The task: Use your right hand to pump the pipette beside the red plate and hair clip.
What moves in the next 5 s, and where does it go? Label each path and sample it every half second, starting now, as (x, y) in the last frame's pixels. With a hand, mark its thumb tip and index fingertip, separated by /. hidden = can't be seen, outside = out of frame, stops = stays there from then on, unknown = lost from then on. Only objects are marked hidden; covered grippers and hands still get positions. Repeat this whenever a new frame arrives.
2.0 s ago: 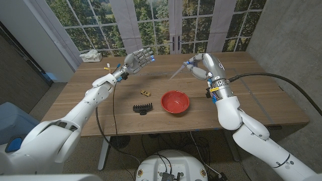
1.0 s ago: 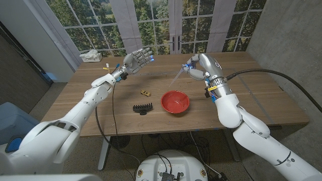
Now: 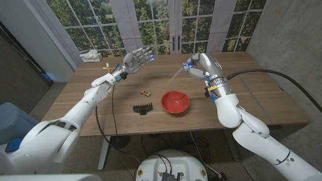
clear plastic pipette: (178, 72) (178, 70) (178, 66) (179, 63) (180, 60) (183, 57) (185, 55) (188, 56) (192, 58) (195, 63) (197, 69)
right robot hand: (183, 65)/(187, 63) (184, 63)/(188, 62) (185, 60)/(189, 59) (187, 57)/(190, 56) (190, 56)/(193, 54) (193, 54)/(195, 52) (196, 52)/(198, 50) (199, 54)/(201, 53) (203, 57)/(205, 55) (204, 62)/(205, 60) (205, 68)/(206, 66)

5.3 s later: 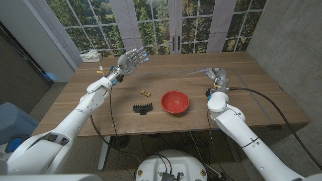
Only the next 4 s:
clear plastic pipette: (198, 72) (199, 77) (200, 79) (201, 82) (200, 85) stops
left robot hand: (135, 49)/(143, 48) (132, 51)/(138, 48) (129, 52)/(133, 51) (126, 54)/(129, 52) (124, 55)/(128, 53) (124, 55)/(128, 53) (123, 54)/(127, 52) (121, 54)/(124, 52) (119, 54)/(121, 52)
right robot hand: (206, 71)/(207, 69) (206, 75)/(207, 73) (207, 78)/(207, 75) (208, 80)/(207, 77) (207, 82)/(204, 78) (203, 78)/(203, 74) (202, 73)/(204, 69) (204, 70)/(205, 62) (206, 66)/(206, 56)

